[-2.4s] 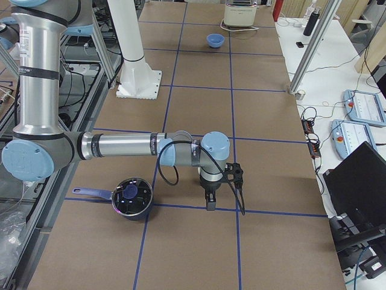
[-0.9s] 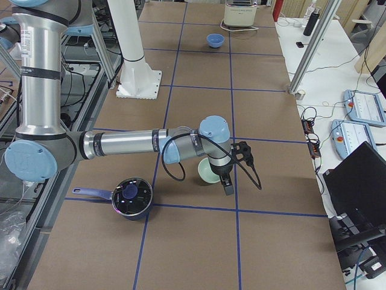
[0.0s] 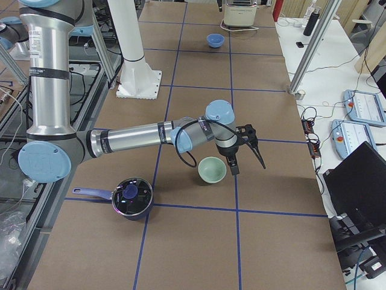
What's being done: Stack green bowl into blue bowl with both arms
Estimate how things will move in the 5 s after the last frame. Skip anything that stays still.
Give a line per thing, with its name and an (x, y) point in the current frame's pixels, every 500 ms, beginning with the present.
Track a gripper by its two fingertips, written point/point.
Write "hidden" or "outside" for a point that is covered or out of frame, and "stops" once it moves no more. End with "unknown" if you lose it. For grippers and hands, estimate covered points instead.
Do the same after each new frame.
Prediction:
blue bowl: (215, 40) (215, 40) (215, 40) (215, 41) (215, 41) (214, 52) (212, 64) (211, 76) (209, 79) (207, 81) (206, 83)
robot's left gripper: (220, 7)/(220, 11) (219, 23)/(219, 28) (216, 30)/(216, 35) (216, 34)/(215, 36) (215, 35)/(215, 35) (221, 37)/(221, 37) (214, 53)/(214, 53) (210, 69)/(210, 69) (207, 73)/(207, 74) (206, 75)/(206, 75) (206, 75)/(206, 77)

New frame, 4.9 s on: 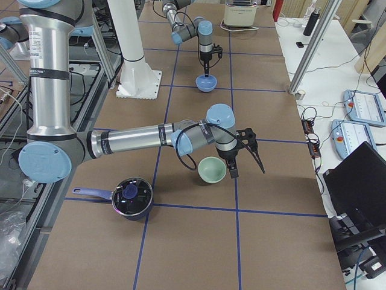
green bowl: (212, 170) (212, 170) (212, 170) (212, 170) (212, 170) (212, 170) (212, 170) (214, 165) (217, 156) (218, 119) (219, 81)
robot's left gripper: (206, 75)/(206, 77) (210, 65)/(210, 71) (219, 39)/(217, 45) (225, 16)/(221, 22) outside outside stops
robot's right gripper: (229, 157)/(234, 175) (229, 157)/(234, 176) (223, 159)/(229, 177) (215, 164)/(221, 181) (213, 174)/(219, 192) (212, 173)/(217, 189) (210, 175)/(214, 186) (211, 181)/(211, 181) (223, 168)/(223, 169) (239, 123)/(239, 123) (223, 82)/(223, 83)

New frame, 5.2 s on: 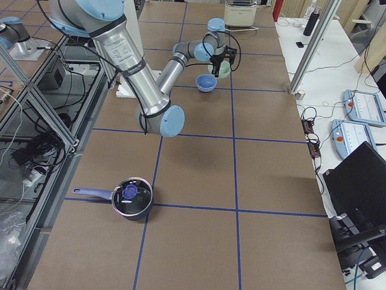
green bowl: (219, 69) (209, 71) (207, 74) (206, 78) (206, 80) stops
robot's right gripper: (217, 77)/(217, 77) (206, 77)/(206, 77) (203, 81)/(203, 81) (204, 83)/(203, 84) (203, 85)/(203, 86) (203, 85)/(203, 86) (203, 85)/(203, 86) (204, 84)/(203, 86) (210, 78)/(208, 84) (227, 83)/(227, 95) (238, 112)/(241, 126)

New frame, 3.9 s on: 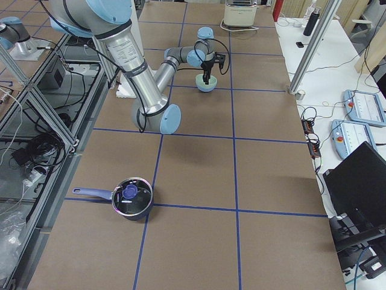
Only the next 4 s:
robot's right gripper: (208, 79)/(207, 84) (225, 81)/(224, 92) (237, 108)/(240, 121) (232, 149)/(237, 166) (215, 177)/(219, 197) (209, 183)/(213, 204) stops

